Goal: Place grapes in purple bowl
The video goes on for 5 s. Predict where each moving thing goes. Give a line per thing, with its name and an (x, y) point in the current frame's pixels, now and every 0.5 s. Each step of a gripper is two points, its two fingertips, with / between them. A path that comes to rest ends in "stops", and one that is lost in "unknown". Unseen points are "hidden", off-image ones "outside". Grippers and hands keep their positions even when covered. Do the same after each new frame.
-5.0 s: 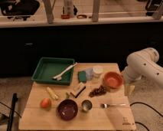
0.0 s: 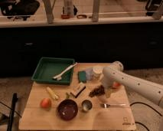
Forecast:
bunch of dark red grapes: (98, 91) (98, 91) (98, 91) (98, 91) (98, 91) (98, 91) (98, 91) (97, 91) (96, 90) (96, 89) (95, 88)
robot's right gripper: (107, 98)/(101, 84) (107, 99)/(101, 85) (108, 99)/(101, 85) (108, 100)/(102, 86) (108, 100)/(102, 86) (105, 97)/(97, 83) (103, 97)/(96, 85) (100, 93)/(98, 89) (98, 91)/(98, 90) (97, 91)/(96, 90) (96, 88)/(95, 88)

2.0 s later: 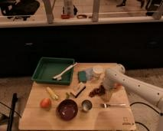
bunch of dark red grapes: (98, 91) (98, 91) (98, 91) (97, 91) (96, 90) (96, 89) (95, 88) (92, 90) (89, 91) (87, 93) (84, 95)
robot's right gripper: (108, 100)/(102, 86) (105, 97)/(97, 83) (103, 97)/(96, 85) (100, 93)/(98, 89) (98, 91)/(98, 90) (97, 91)/(96, 90) (96, 88)/(95, 88) (96, 87)/(95, 86) (94, 87)/(93, 86) (91, 87)/(90, 86) (89, 88)/(88, 88)

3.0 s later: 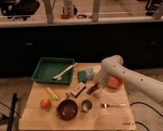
bunch of dark red grapes: (95, 88) (92, 90) (89, 91) (87, 93) (84, 95) (82, 97) (79, 98) (76, 100) (74, 102) (71, 104) (68, 106)
robot's right gripper: (96, 88)/(95, 88) (96, 87)/(95, 86) (94, 87)/(93, 86) (91, 87)/(90, 86) (89, 88)/(88, 88) (85, 90)/(84, 89) (81, 92)/(80, 92) (78, 94)/(77, 94) (73, 97)/(72, 97) (72, 100)/(70, 100) (70, 103)/(69, 102)

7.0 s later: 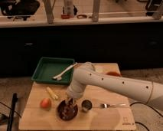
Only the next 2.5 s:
robot's right gripper: (73, 108)/(65, 104) (73, 108)/(64, 104) (70, 106)/(69, 105) (73, 107)/(68, 105) (78, 109)/(63, 102) (79, 110)/(62, 102)

